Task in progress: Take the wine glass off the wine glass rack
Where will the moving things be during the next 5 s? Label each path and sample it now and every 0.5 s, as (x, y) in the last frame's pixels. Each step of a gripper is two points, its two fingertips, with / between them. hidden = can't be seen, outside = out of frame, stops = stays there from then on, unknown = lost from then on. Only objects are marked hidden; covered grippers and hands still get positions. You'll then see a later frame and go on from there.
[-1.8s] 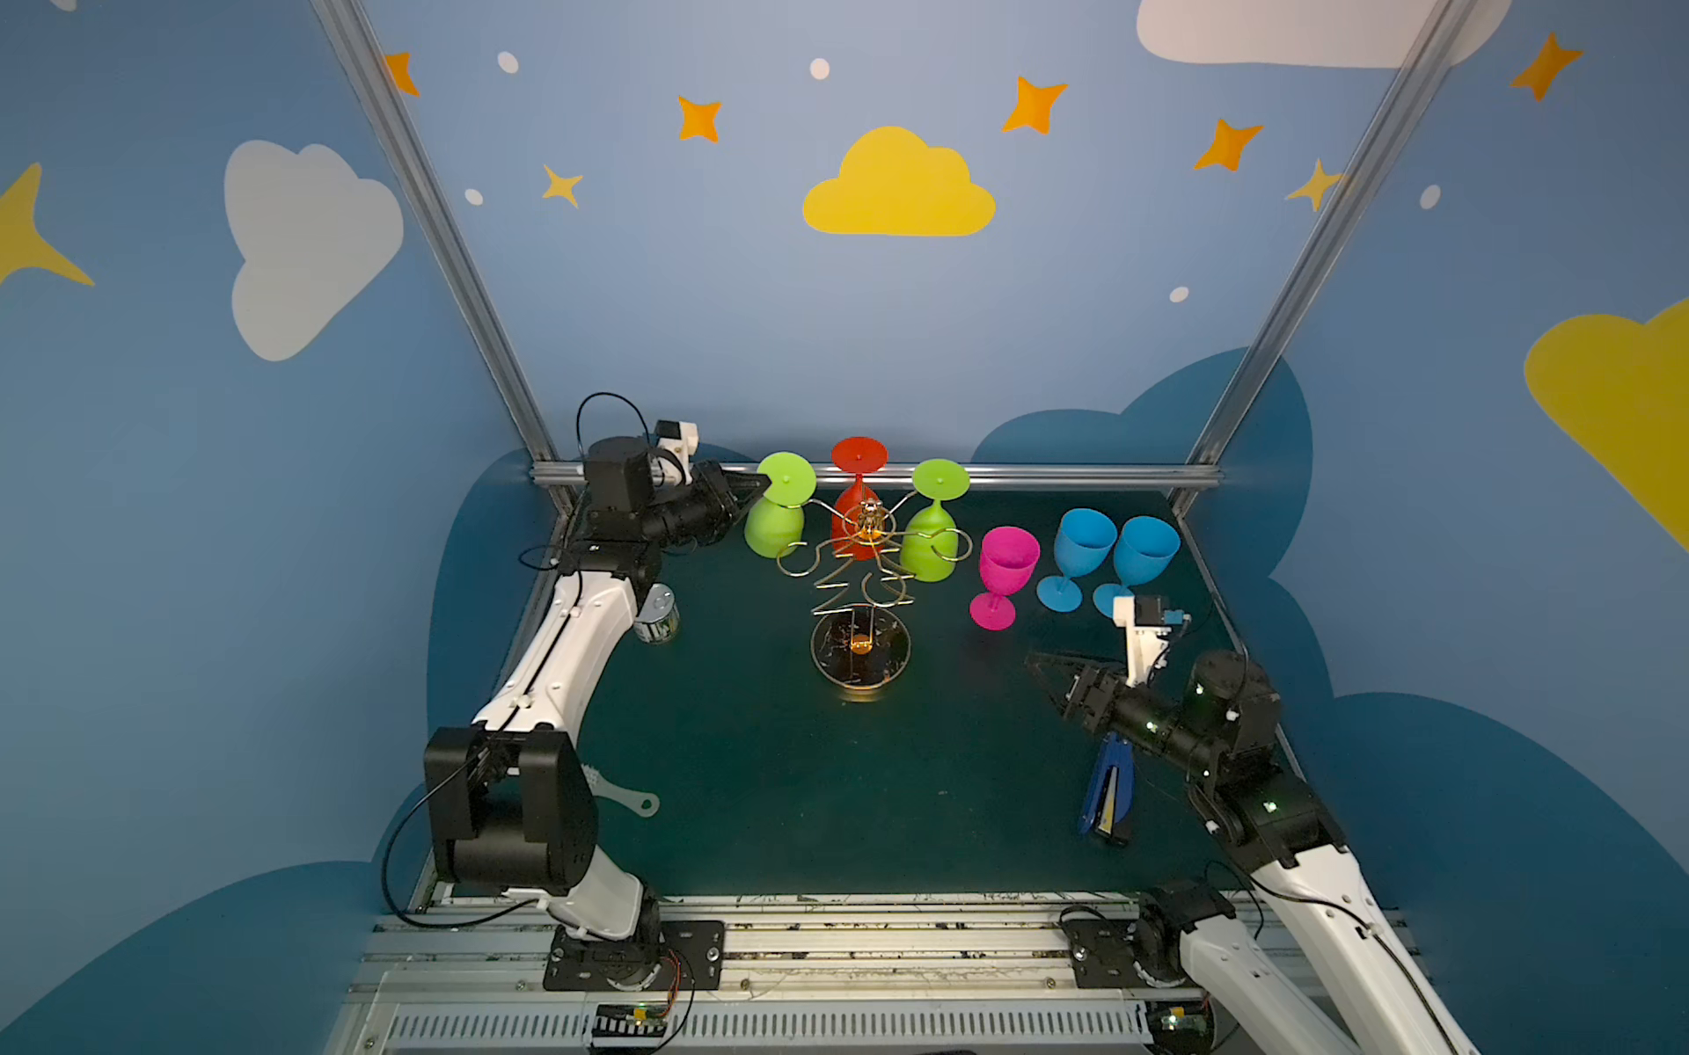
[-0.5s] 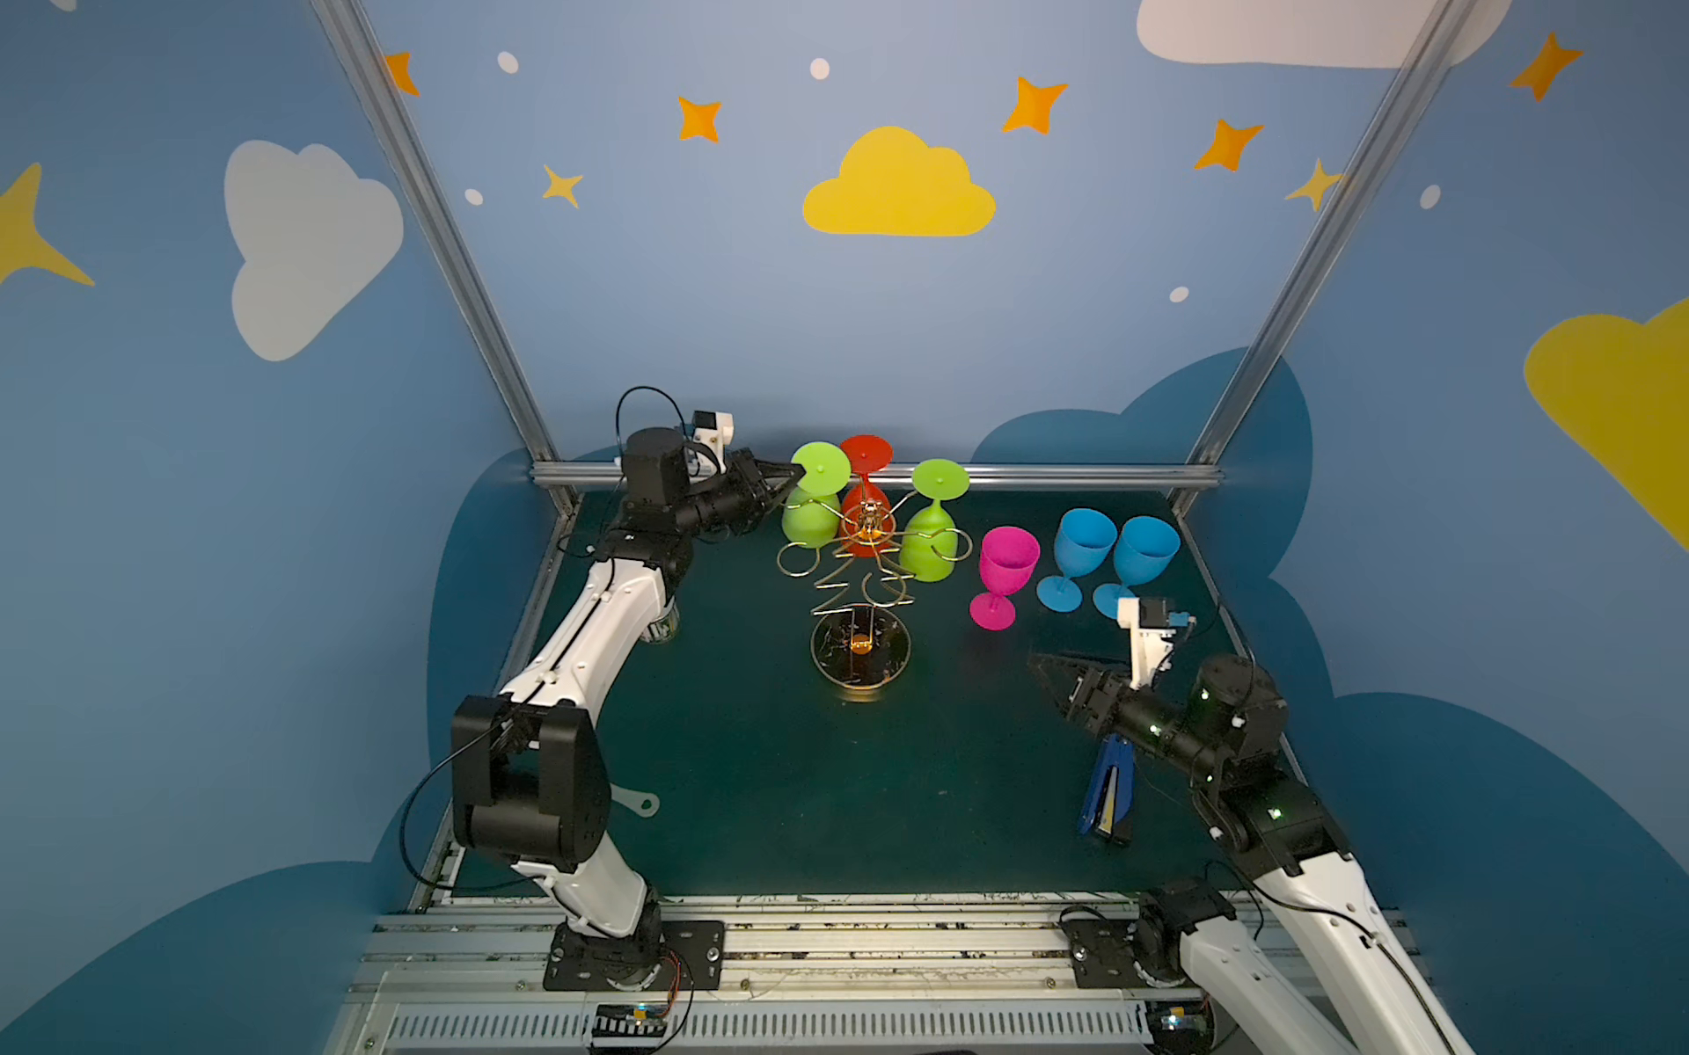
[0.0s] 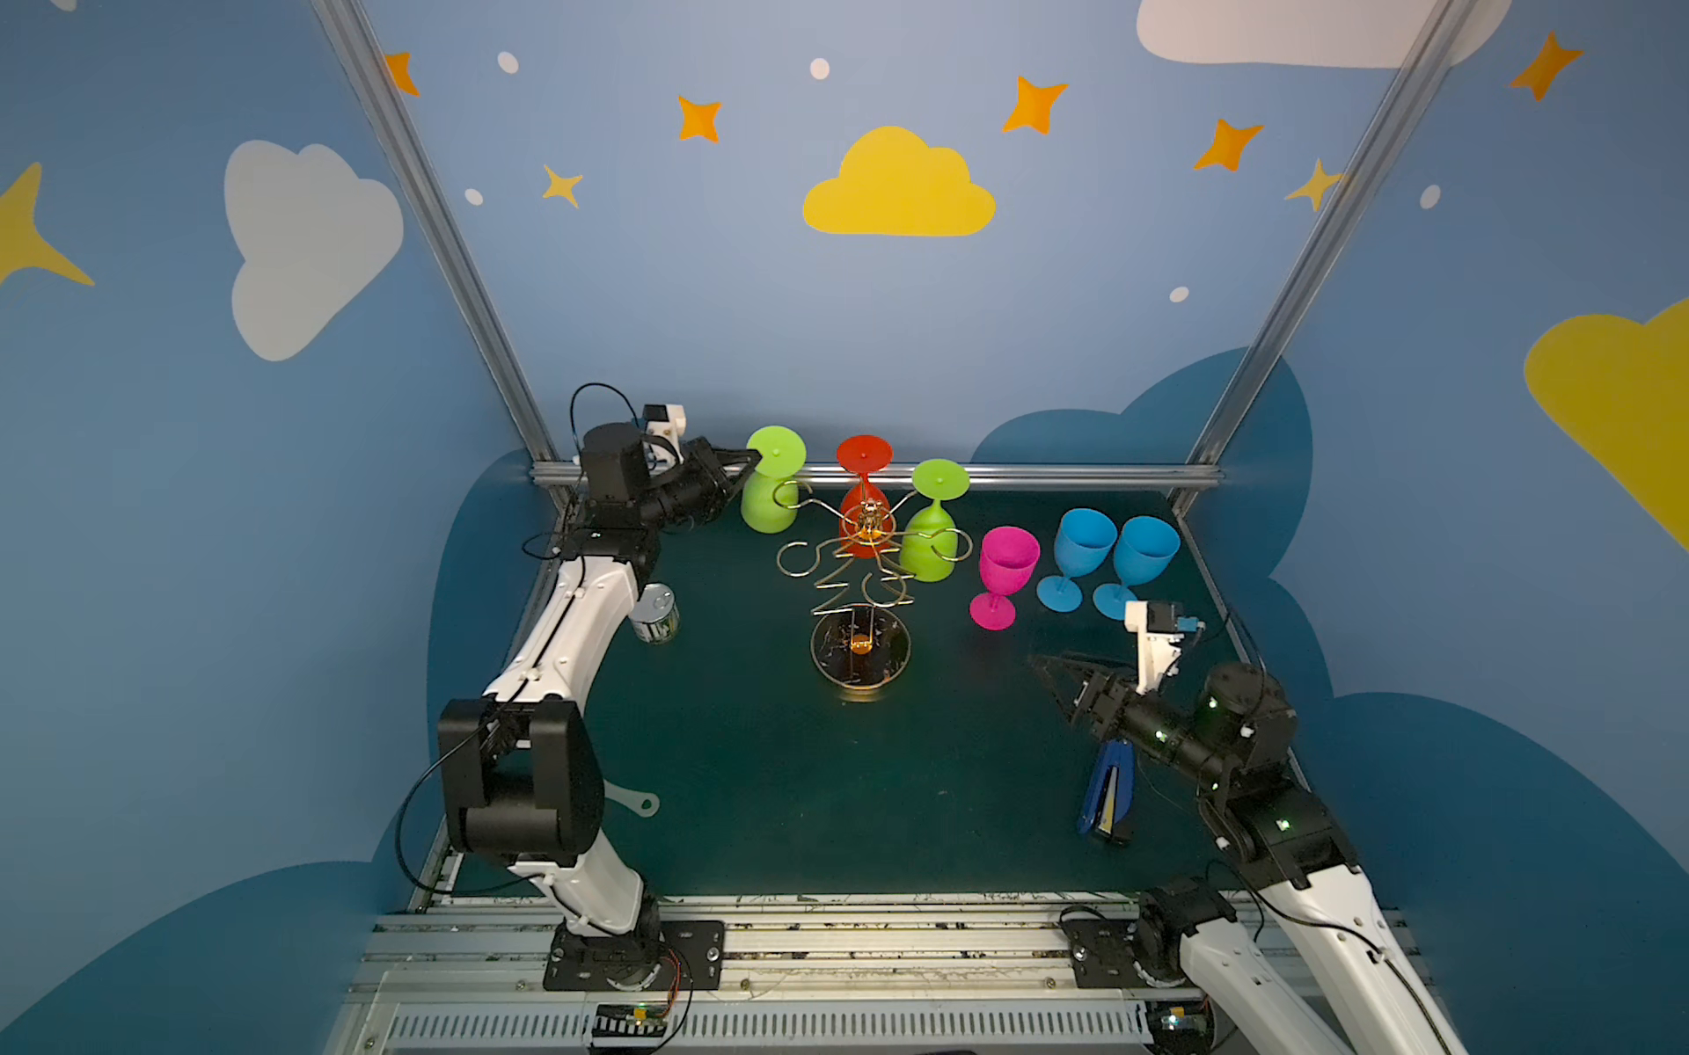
green wine glass: (773, 480) (711, 483) (696, 462) (767, 449) (842, 481) (875, 516) (893, 534) (887, 538) (888, 538) (909, 551) (949, 586)
left gripper: (763, 451)/(760, 459) (690, 468)/(689, 476) (664, 455)/(664, 463) (726, 436)/(726, 444) (797, 456)/(797, 464) (830, 484)/(830, 492) (848, 502)/(848, 510) (852, 503)/(852, 511) (853, 499)/(853, 508) (852, 488)/(852, 500) (857, 508)/(857, 534)
right gripper: (1032, 654)/(1035, 673) (1037, 649)/(1028, 664) (1041, 635)/(1020, 654) (1030, 597)/(1001, 630) (997, 554)/(964, 606) (956, 528)/(921, 597) (922, 535)/(881, 583) (903, 543)/(858, 585) (904, 544)/(859, 584) (922, 559)/(879, 593) (954, 592)/(918, 617)

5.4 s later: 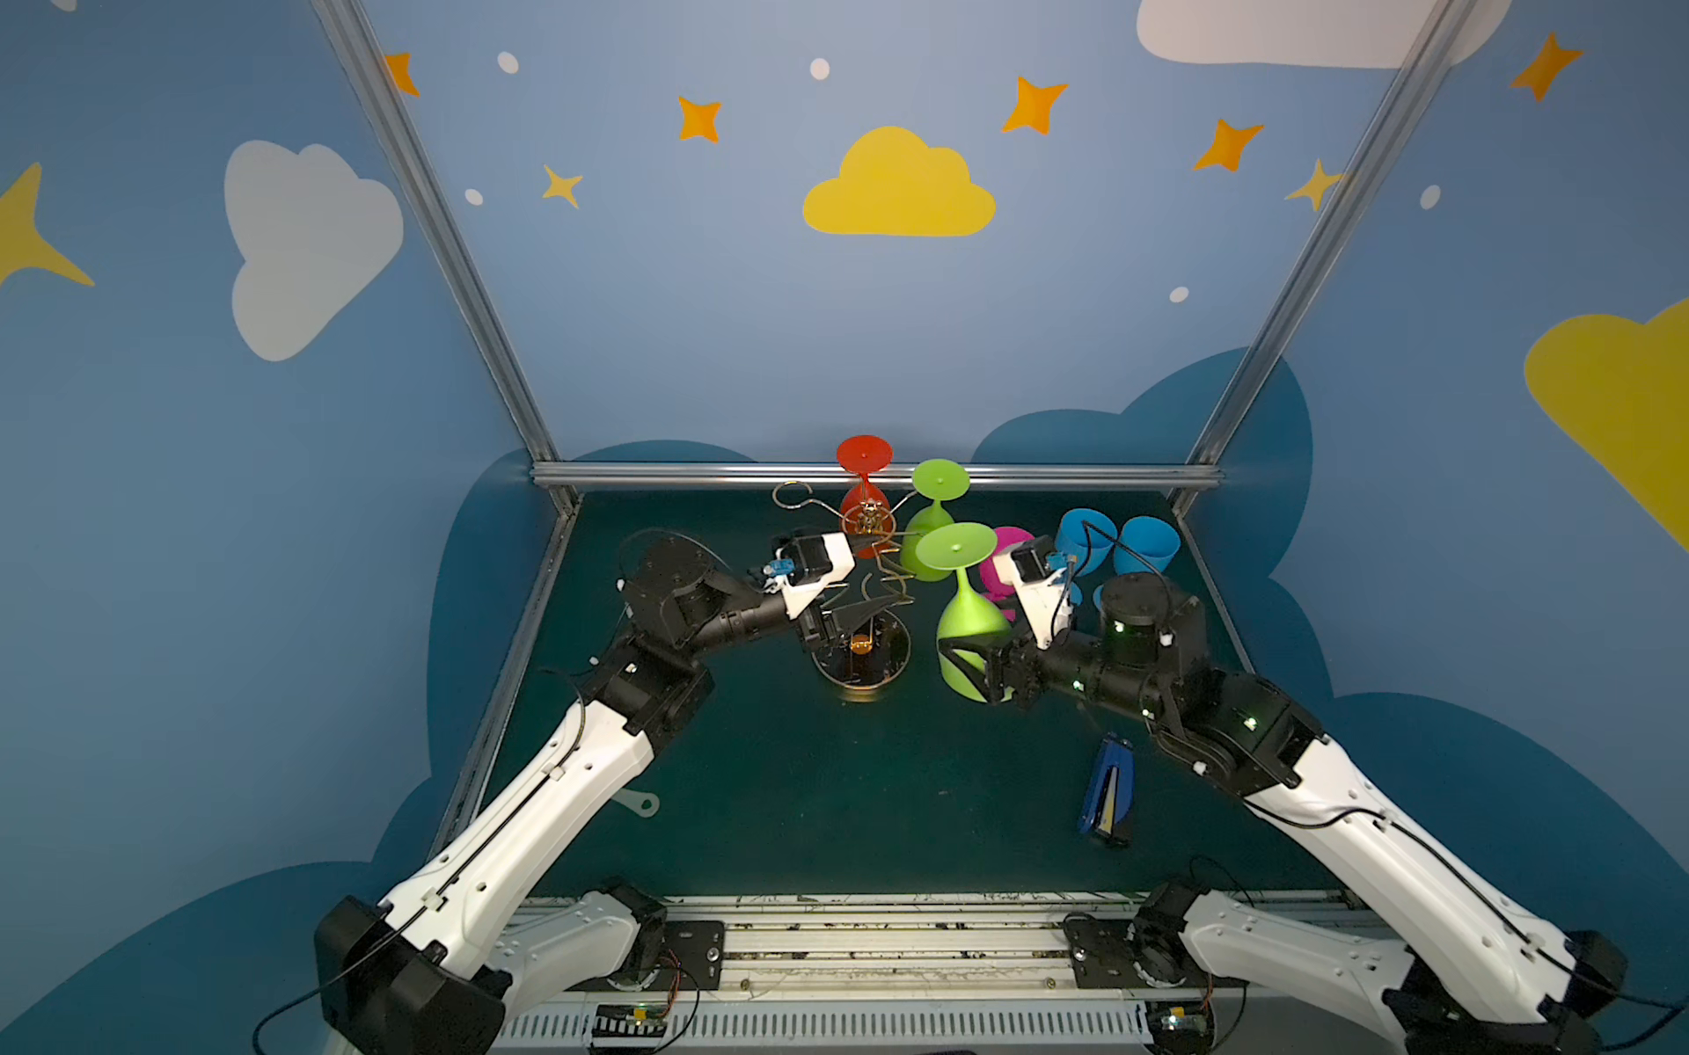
green wine glass: (968, 620) (952, 631) (936, 643) (932, 642) (931, 627) (927, 623) (920, 622) (970, 643) (1048, 675) (1013, 665) (990, 644)
left gripper: (876, 570)/(876, 620) (883, 566)/(884, 610) (890, 563)/(893, 601) (877, 562)/(882, 582) (846, 572)/(851, 578) (840, 572)/(845, 578) (829, 578)/(841, 591) (790, 583)/(807, 590) (739, 588)/(755, 572) (707, 591)/(723, 564) (697, 593)/(713, 570)
right gripper: (968, 620)/(937, 644) (952, 628)/(919, 651) (936, 636)/(902, 658) (943, 631)/(909, 657) (993, 602)/(962, 648) (1010, 606)/(981, 641) (995, 620)/(980, 640) (1036, 648)/(1025, 658) (1099, 681)/(1089, 687) (1045, 651)/(1037, 659) (1005, 612)/(1000, 622)

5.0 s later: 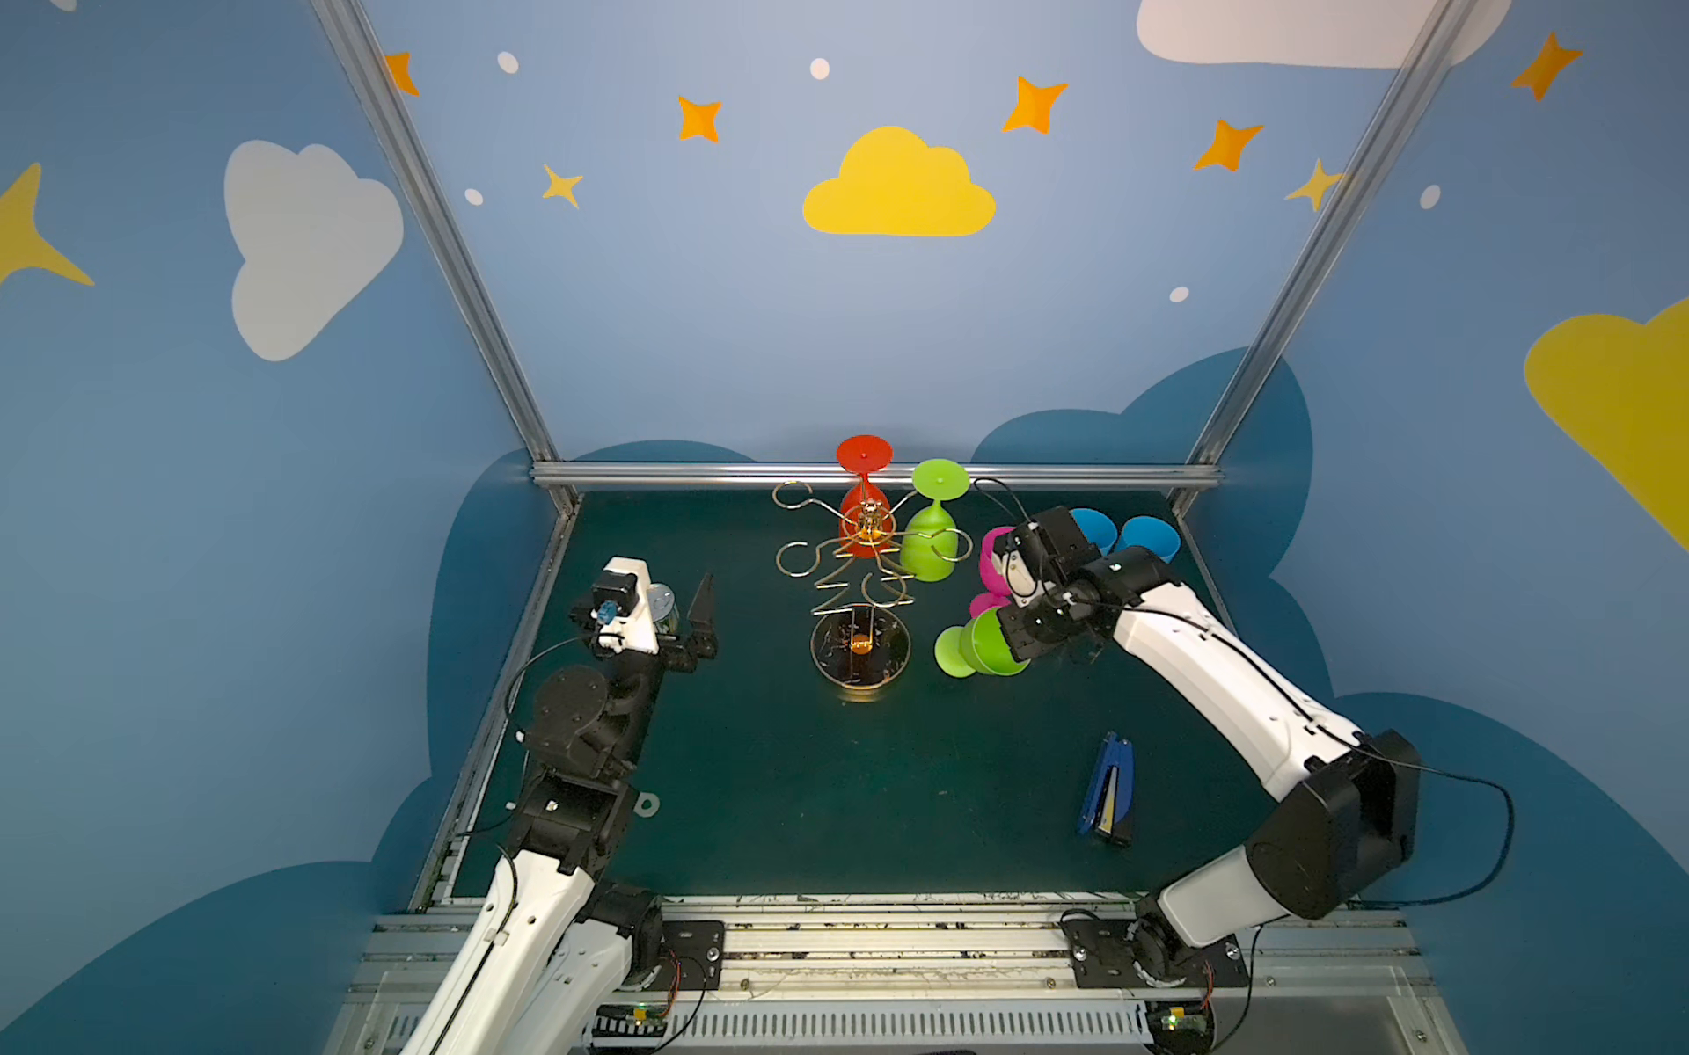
right gripper: (1005, 612)/(1000, 622) (990, 601)/(987, 615) (987, 596)/(987, 617) (1013, 578)/(1005, 604) (1008, 557)/(1011, 580) (971, 493)/(974, 512) (945, 471)/(947, 485) (947, 464)/(947, 472) (942, 464)/(943, 472) (929, 475)/(932, 483) (926, 491)/(926, 498)

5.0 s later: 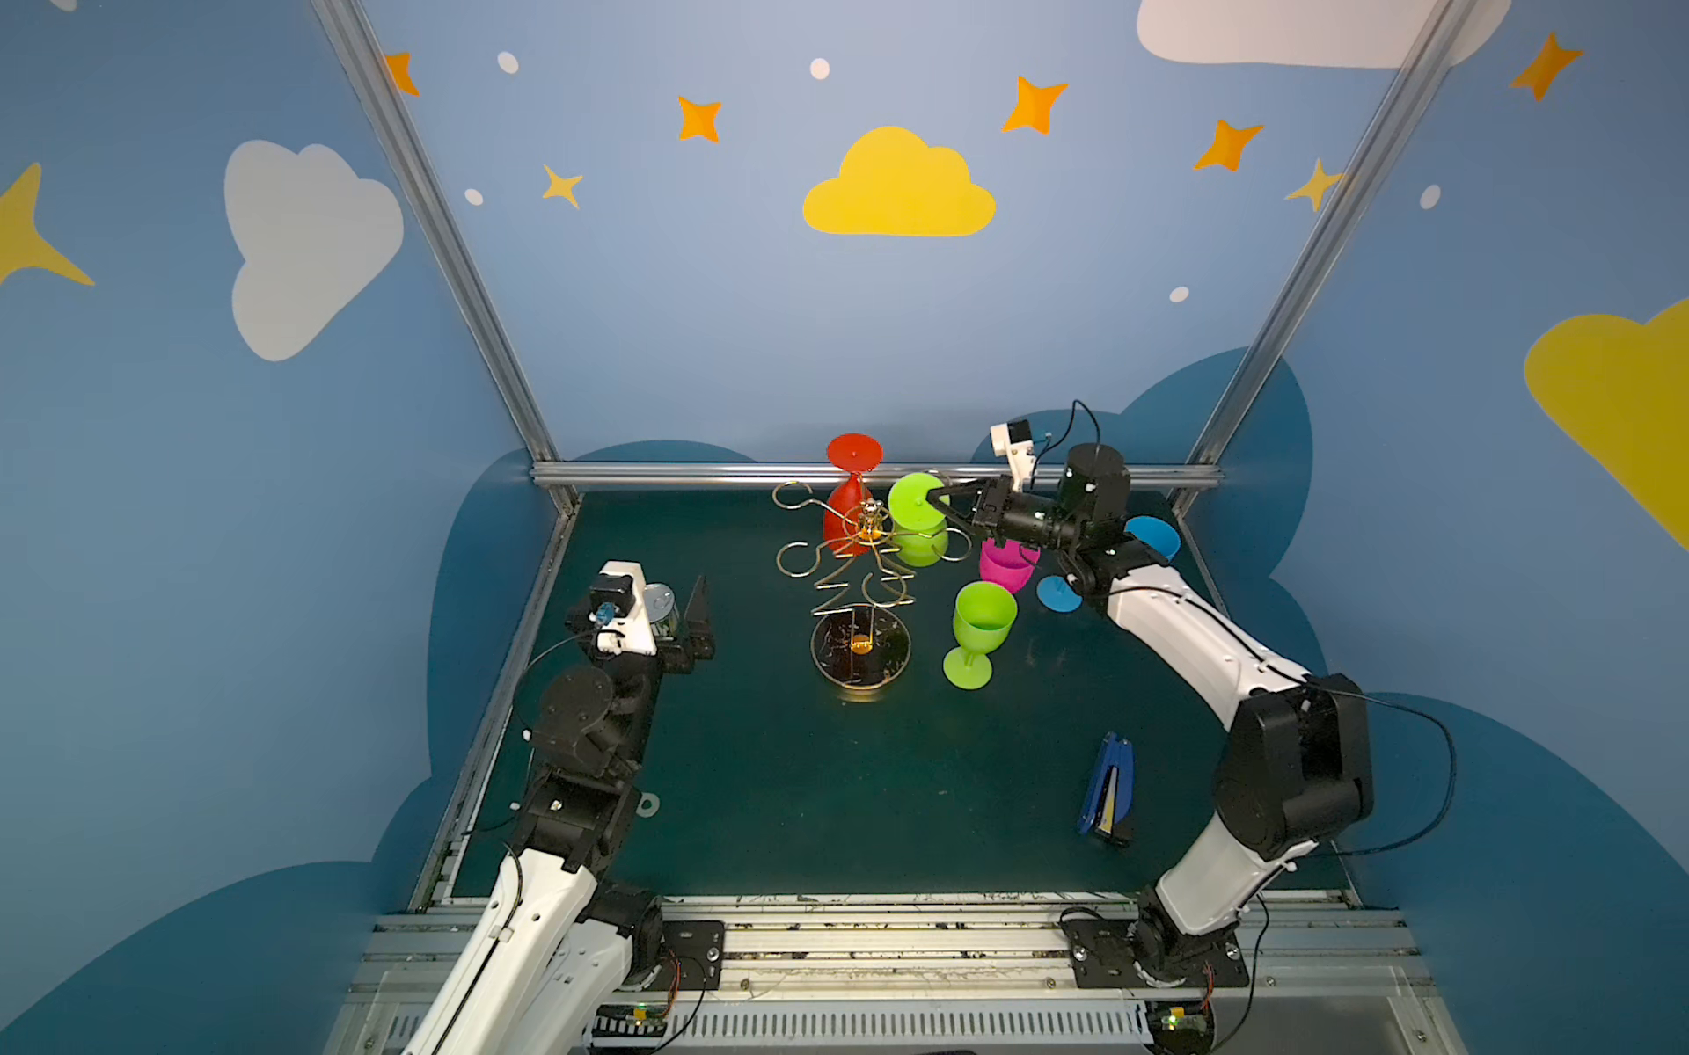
green wine glass: (918, 520) (958, 516) (1005, 521) (983, 550) (926, 570) (891, 581) (887, 585) (885, 591) (875, 580) (866, 569) (859, 560)
left gripper: (689, 596)/(705, 572) (687, 597)/(704, 574) (707, 591)/(730, 579) (796, 556)/(821, 584) (870, 588)/(878, 622) (887, 610)/(894, 631) (889, 613)/(891, 621) (887, 605)/(887, 612) (876, 581)/(876, 589) (864, 557)/(864, 565) (856, 540)/(856, 548)
right gripper: (926, 491)/(926, 498) (967, 493)/(967, 501) (1017, 514)/(1017, 522) (990, 565)/(990, 572) (938, 599)/(938, 607) (901, 612)/(901, 620) (896, 615)/(896, 624) (902, 615)/(900, 627) (900, 601)/(888, 621) (898, 588)/(876, 615) (883, 572)/(849, 606)

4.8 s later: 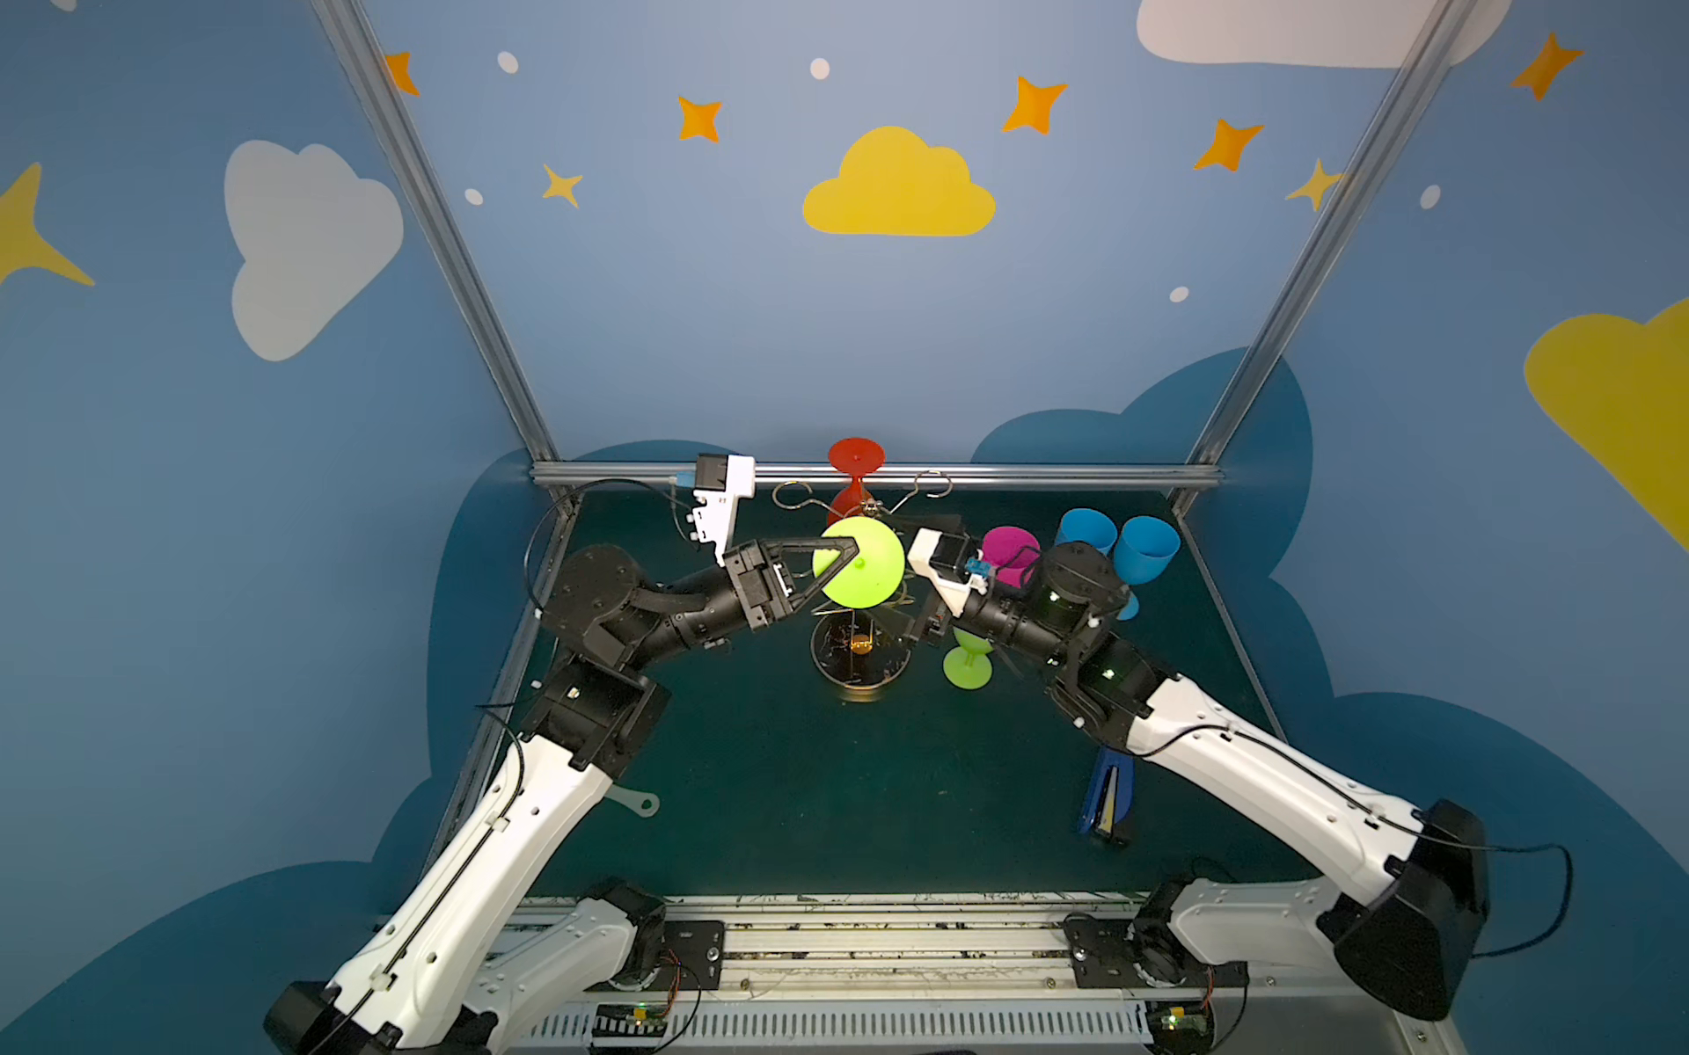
green wine glass: (860, 562) (861, 554) (891, 551) (947, 582) (930, 622) (906, 634) (894, 640) (889, 644) (887, 639) (891, 634) (901, 639)
left gripper: (858, 543)/(858, 551) (851, 535)/(852, 544) (837, 535)/(850, 552) (801, 536)/(854, 582) (821, 553)/(860, 599) (836, 563)/(856, 588) (828, 576)/(838, 588) (805, 591)/(810, 596) (800, 586)/(806, 592) (781, 579)/(806, 600) (753, 571)/(794, 604)
right gripper: (897, 580)/(868, 612) (877, 566)/(840, 599) (895, 567)/(856, 595) (946, 594)/(911, 621) (935, 632)/(901, 659) (914, 640)/(879, 669) (937, 627)/(904, 668) (990, 599)/(958, 659) (985, 603)/(958, 653) (978, 617)/(959, 649) (976, 637)/(965, 652)

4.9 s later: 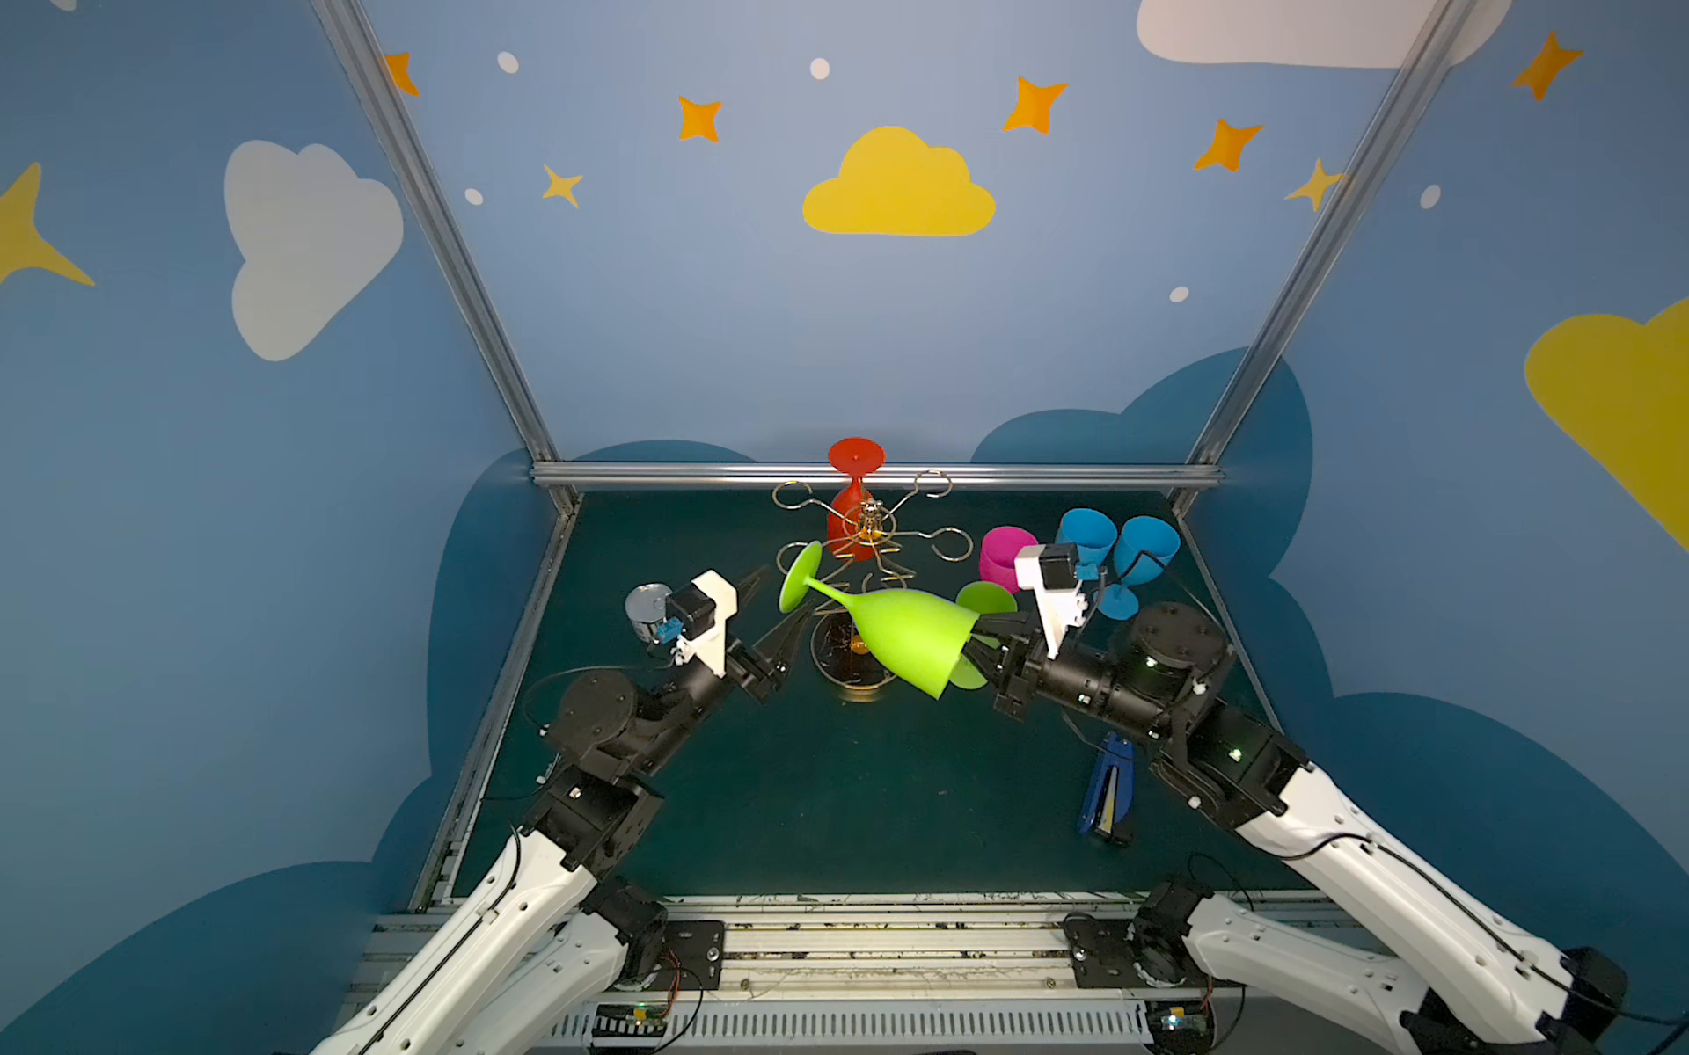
green wine glass: (895, 630) (928, 671) (962, 712) (1022, 753) (1054, 718) (1055, 685) (1052, 653) (1044, 637) stops
left gripper: (763, 572)/(808, 609) (712, 565)/(742, 580) (662, 558)/(676, 552) (639, 570)/(646, 556) (632, 570)/(640, 554) (631, 571)/(640, 555) (631, 572)/(641, 556) (631, 572)/(641, 557) (631, 572)/(641, 557) (633, 569)/(644, 554) (661, 531)/(674, 527)
right gripper: (971, 630)/(961, 646) (994, 664)/(983, 676) (1017, 698)/(1006, 706) (1071, 742)/(1064, 751) (1083, 697)/(1079, 710) (1073, 655)/(1072, 669) (1063, 617)/(1062, 632) (1050, 595)/(1052, 613) (1060, 584)/(1058, 610) (1073, 601)/(1066, 627) (1072, 636)/(1065, 655)

